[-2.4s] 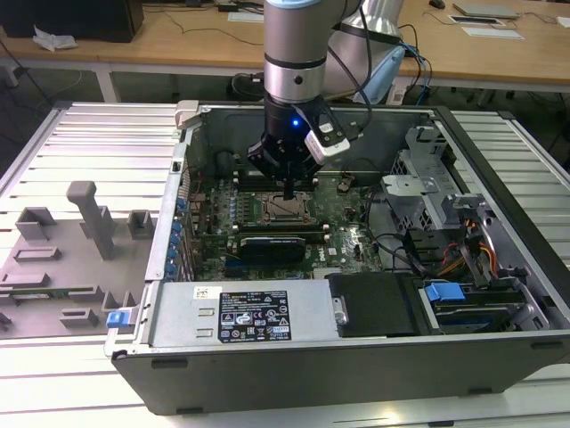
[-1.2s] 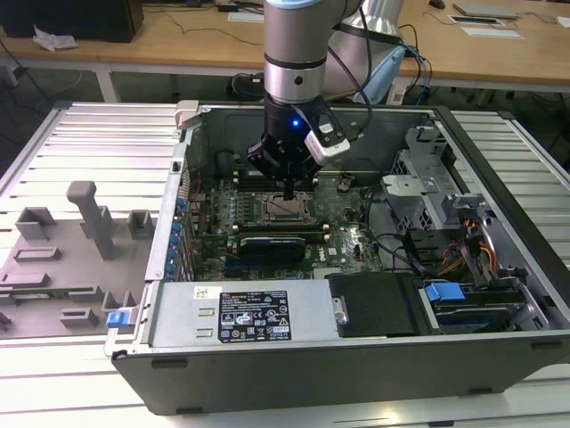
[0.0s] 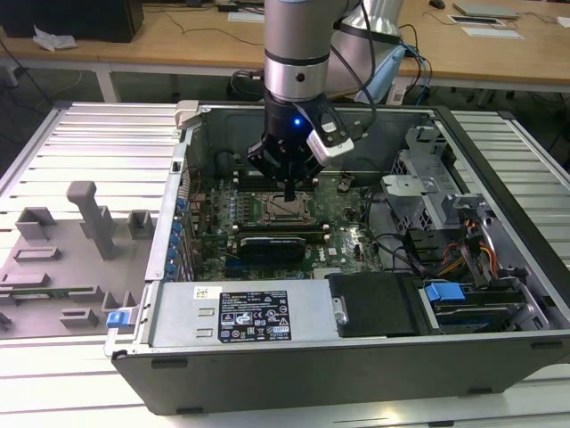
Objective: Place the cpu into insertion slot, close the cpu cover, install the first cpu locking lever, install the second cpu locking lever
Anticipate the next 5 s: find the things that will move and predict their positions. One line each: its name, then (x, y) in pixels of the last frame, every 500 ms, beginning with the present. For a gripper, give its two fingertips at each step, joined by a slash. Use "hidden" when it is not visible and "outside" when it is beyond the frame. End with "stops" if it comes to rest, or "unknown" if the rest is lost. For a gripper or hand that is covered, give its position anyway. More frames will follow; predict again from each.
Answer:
metal cpu locking lever: (289, 210) (289, 210) (288, 212) (287, 214) (286, 216) (286, 219) (285, 220) stops
gripper: (290, 199)/(289, 199) (290, 205)/(290, 205) (287, 208)/(287, 208) (284, 212)/(284, 212) (279, 215)/(279, 215) (273, 218)/(273, 218) (271, 218)/(270, 218) (269, 220)/(268, 220) (268, 220)/(267, 221) (262, 223)/(262, 223) (261, 222)/(261, 222)

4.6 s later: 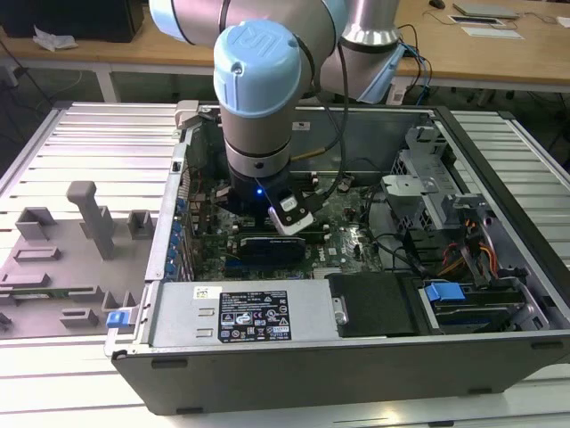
gripper: (261, 223)/(261, 223) (261, 222)/(260, 222) (260, 223)/(260, 223) (260, 222)/(260, 222) (260, 221)/(260, 221) (261, 218)/(260, 218) (260, 219)/(260, 219) (260, 217)/(260, 217) (260, 211)/(260, 211) (266, 216)/(266, 216) (284, 216)/(283, 216)

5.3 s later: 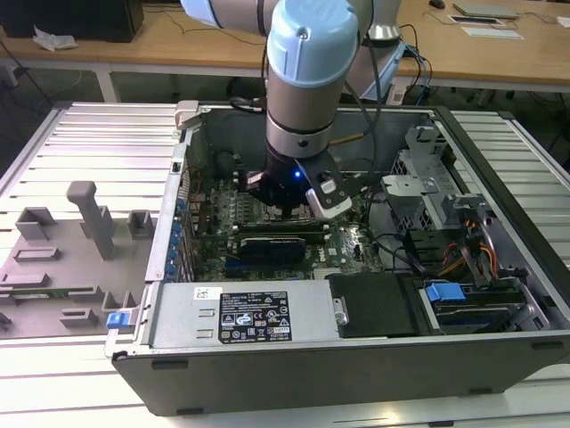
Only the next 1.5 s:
gripper: (287, 215)/(287, 215) (287, 208)/(287, 208) (287, 200)/(286, 200) (287, 200)/(287, 200)

